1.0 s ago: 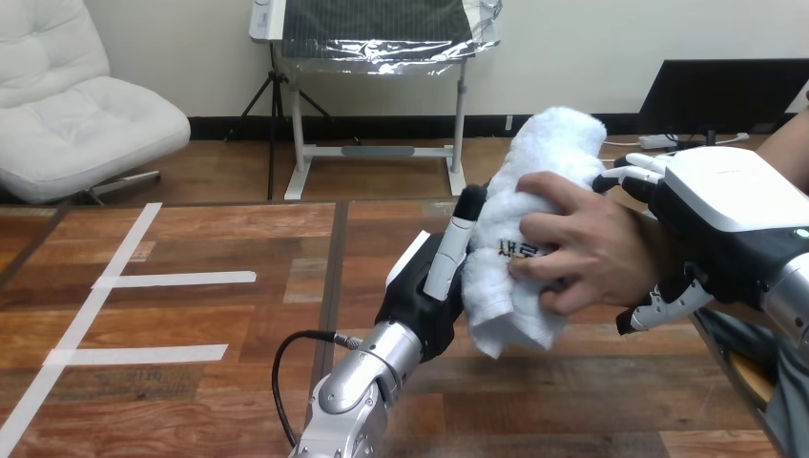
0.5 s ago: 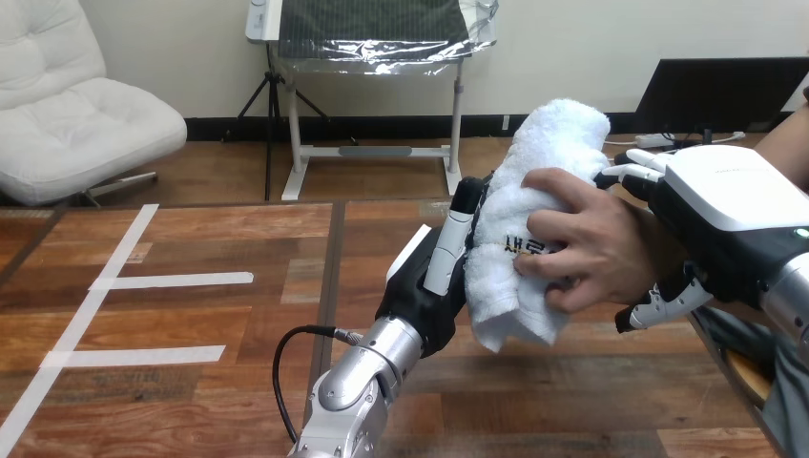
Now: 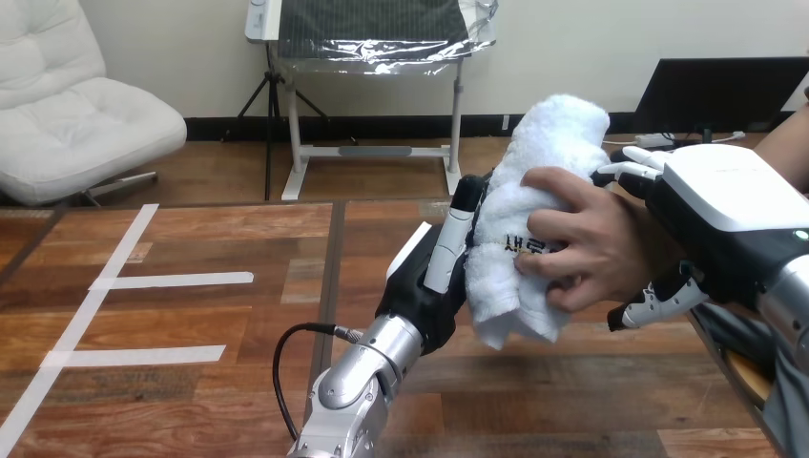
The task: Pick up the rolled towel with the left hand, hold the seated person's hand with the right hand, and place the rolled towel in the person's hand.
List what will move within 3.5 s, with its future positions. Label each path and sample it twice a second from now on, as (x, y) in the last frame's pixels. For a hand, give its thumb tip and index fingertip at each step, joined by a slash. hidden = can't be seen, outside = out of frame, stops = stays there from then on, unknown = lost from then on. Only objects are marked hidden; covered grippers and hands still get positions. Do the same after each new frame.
rolled white towel: (535, 220) (529, 206) (516, 221) (504, 247) (512, 275) (521, 265) stops
left robot hand: (470, 181)/(506, 172) (463, 172)/(492, 154) (439, 198)/(467, 173) (413, 237)/(441, 204) (398, 282)/(418, 232) (380, 261)/(393, 202) (360, 250)/(372, 189) (348, 253)/(359, 194)
right robot hand: (612, 320)/(595, 180) (587, 311)/(589, 171) (565, 290)/(577, 167) (543, 261)/(556, 158) (515, 218)/(509, 133) (506, 226)/(491, 141) (503, 240)/(493, 148) (498, 247)/(493, 149)
person's hand: (564, 177)/(521, 180) (557, 177)/(512, 177) (547, 182)/(502, 182) (539, 194)/(497, 194) (549, 220)/(511, 220) (555, 217)/(517, 218) stops

